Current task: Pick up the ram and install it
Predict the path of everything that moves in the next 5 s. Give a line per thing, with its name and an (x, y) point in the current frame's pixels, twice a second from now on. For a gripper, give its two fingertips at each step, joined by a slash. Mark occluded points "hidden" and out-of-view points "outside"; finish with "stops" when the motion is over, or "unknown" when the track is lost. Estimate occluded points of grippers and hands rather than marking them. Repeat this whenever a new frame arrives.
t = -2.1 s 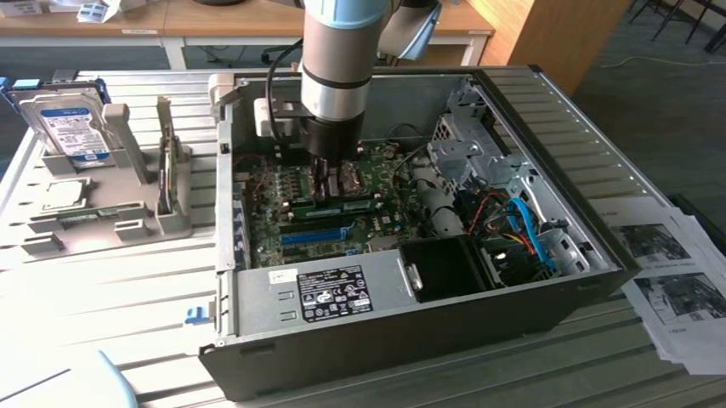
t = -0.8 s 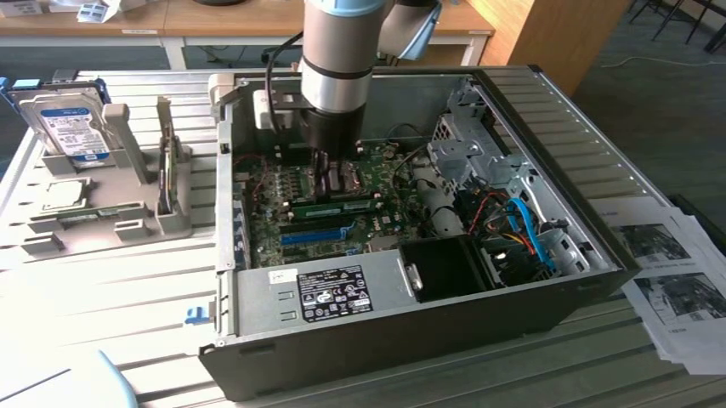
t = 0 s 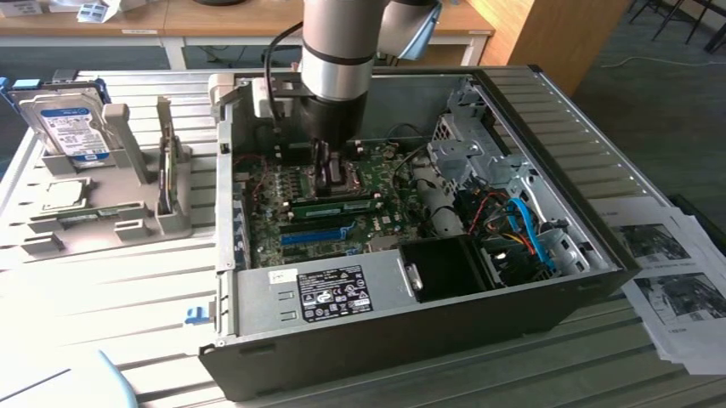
black robot gripper: (323, 195)/(323, 192) (323, 191)/(323, 188) (323, 187)/(323, 184) (324, 183)/(324, 179) (325, 178)/(324, 175) (325, 174)/(324, 171) (325, 170)/(324, 166) (326, 165)/(324, 162) (326, 161)/(324, 158) stops

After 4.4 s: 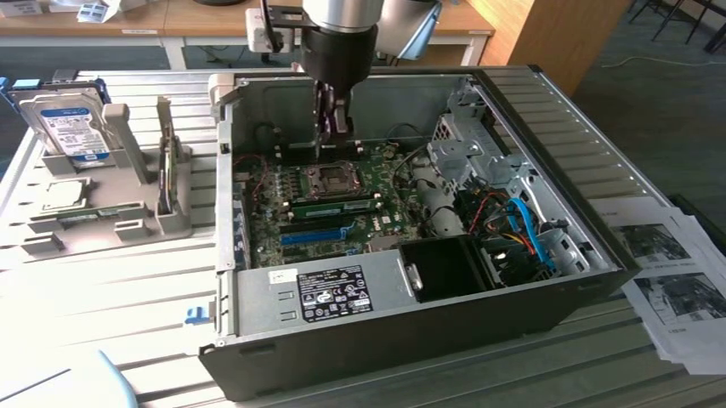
black robot gripper: (326, 158)/(324, 154) (326, 156)/(325, 152) (326, 154)/(325, 151) (326, 152)/(325, 149) (328, 151)/(327, 147) (335, 150)/(333, 147) (341, 150)/(340, 147) (348, 150)/(347, 146) stops

